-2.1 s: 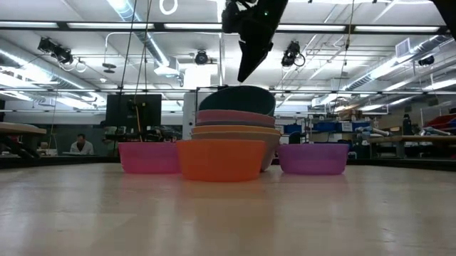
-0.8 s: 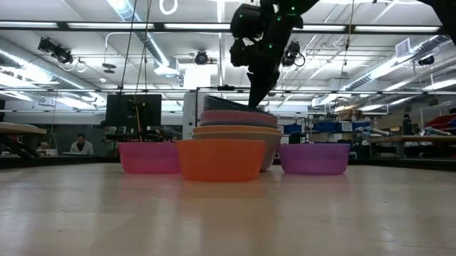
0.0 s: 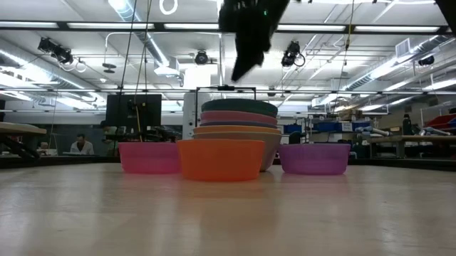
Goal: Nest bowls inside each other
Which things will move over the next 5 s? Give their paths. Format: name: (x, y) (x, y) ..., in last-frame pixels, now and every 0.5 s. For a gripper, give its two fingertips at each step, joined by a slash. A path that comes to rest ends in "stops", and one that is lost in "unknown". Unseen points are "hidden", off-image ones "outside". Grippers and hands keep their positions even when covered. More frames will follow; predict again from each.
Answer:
translucent pink bowl: (152, 158) (152, 158) (152, 158) (152, 158) (151, 159) (151, 159) (151, 159) (144, 158) (147, 134) (205, 84) (232, 89)
robot's left gripper: outside (138, 92)/(139, 95) (162, 116)/(161, 122) (165, 138)/(161, 143) (155, 140)/(150, 142) (163, 126)/(158, 122) (147, 144)/(140, 144) (137, 159)/(133, 161) (138, 138)/(138, 138) (217, 65)/(217, 64) (238, 92)/(238, 91)
robot's right gripper: (234, 79)/(234, 79) outside outside outside outside outside outside outside outside stops

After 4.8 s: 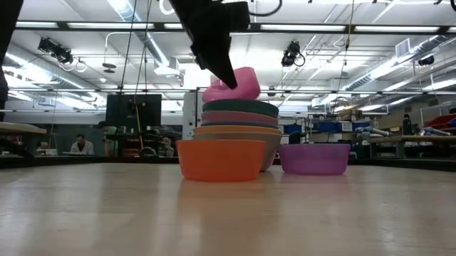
translucent orange bowl: (220, 160) (220, 160) (220, 160) (220, 160) (220, 160) (228, 132) (236, 104) hidden hidden hidden hidden
robot's left gripper: (236, 86)/(236, 86) (236, 94)/(238, 90) (202, 67)/(196, 51) (214, 131)/(207, 128) (207, 159)/(204, 160) (216, 77)/(216, 77) (245, 81)/(245, 81) (245, 94)/(246, 94) (232, 96)/(234, 97) (211, 19)/(216, 16) outside
robot's right gripper: outside outside outside outside outside outside outside outside outside outside (354, 56)/(351, 63)

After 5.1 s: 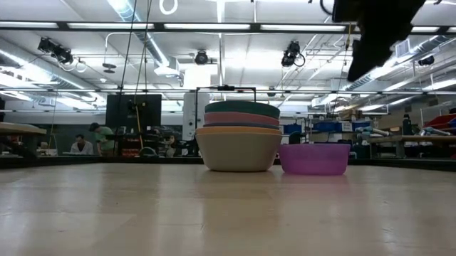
translucent purple bowl: (314, 159) (314, 159) (319, 156) (303, 99) (256, 91) (252, 104) hidden hidden hidden hidden hidden
light orange bowl: (239, 146) (239, 146) (239, 146) (239, 146) (239, 146) (246, 146) stops
beige bowl: (239, 151) (239, 151) (239, 151) (239, 151) (239, 151) (246, 152) stops
robot's left gripper: outside outside outside outside outside outside outside outside outside (98, 22)/(101, 9) (99, 56)/(104, 45)
robot's right gripper: (353, 73)/(351, 80) (334, 131)/(332, 134) (334, 162)/(332, 164) (308, 98)/(308, 98) (242, 72)/(242, 72) (250, 114)/(250, 114) (251, 85)/(252, 90) (268, 20)/(268, 20) outside (375, 25)/(375, 25) (360, 38)/(360, 38)

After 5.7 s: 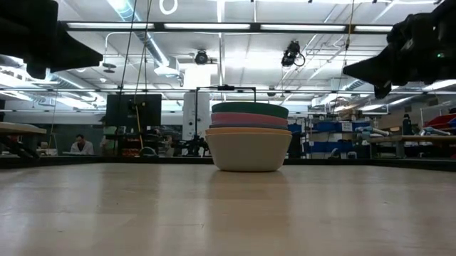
robot's left gripper: (100, 63)/(103, 58) (100, 61)/(103, 59) (101, 64)/(103, 64) (111, 77)/(114, 77) (122, 75)/(124, 76) (113, 30)/(113, 30) (106, 42)/(106, 41) (128, 55)/(128, 55) (135, 61)/(135, 61) (136, 81)/(136, 81) (131, 88)/(131, 87)
robot's right gripper: (343, 72)/(343, 72) (330, 90)/(330, 90) (328, 110)/(328, 110) stops

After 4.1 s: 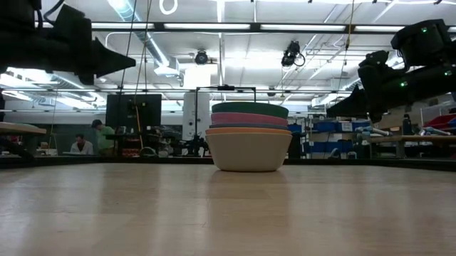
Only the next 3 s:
robot's left gripper: (136, 63)/(136, 62) (136, 82)/(136, 81) (129, 87)/(129, 87) (127, 82)/(127, 82) stops

